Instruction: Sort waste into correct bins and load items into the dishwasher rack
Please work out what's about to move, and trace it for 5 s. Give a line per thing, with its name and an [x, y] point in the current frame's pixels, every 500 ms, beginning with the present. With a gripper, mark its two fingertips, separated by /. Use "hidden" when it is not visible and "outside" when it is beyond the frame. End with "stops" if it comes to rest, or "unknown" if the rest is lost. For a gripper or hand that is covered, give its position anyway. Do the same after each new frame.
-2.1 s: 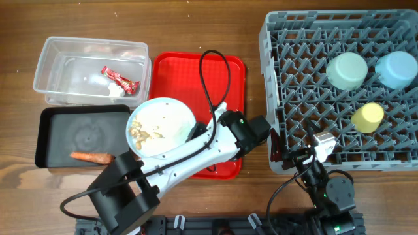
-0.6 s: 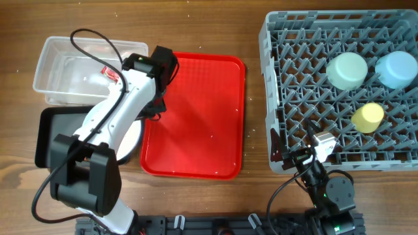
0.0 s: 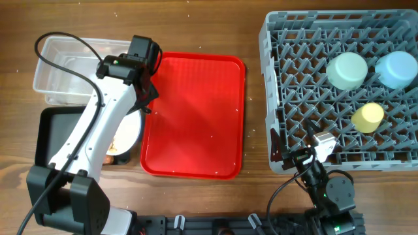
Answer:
light blue plate: [110, 127] [108, 122] [103, 119] [96, 120] [88, 120] [80, 121] [84, 119] [82, 121] [84, 121] [92, 119] [163, 74]
rice and nut food scraps: [105, 138] [103, 136] [97, 135] [90, 139] stops
robot's left gripper: [134, 102]/[135, 102] [130, 96]/[130, 96] [124, 92]/[124, 91] [113, 99]/[113, 99] [104, 109]/[104, 108] [88, 103]/[89, 103] [102, 111]/[102, 111] [82, 111]/[82, 111] [83, 113]/[83, 113] [88, 111]/[88, 111] [150, 71]/[150, 71]

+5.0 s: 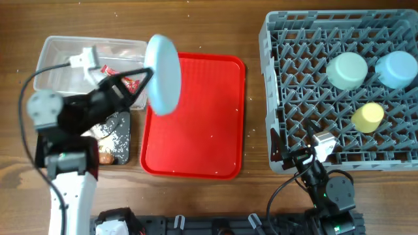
light blue plate: [163, 74] [225, 61] [246, 68] [267, 75] [288, 82] stops
robot's left gripper: [150, 71]/[150, 71] [216, 49]/[216, 49] [248, 36]/[248, 36] [280, 37]/[280, 37] [274, 56]/[288, 46] [221, 62]/[235, 51] [145, 107]/[182, 104] [155, 75]/[193, 82] [109, 110]/[147, 113] [119, 122]/[153, 127] [121, 122]/[155, 128]

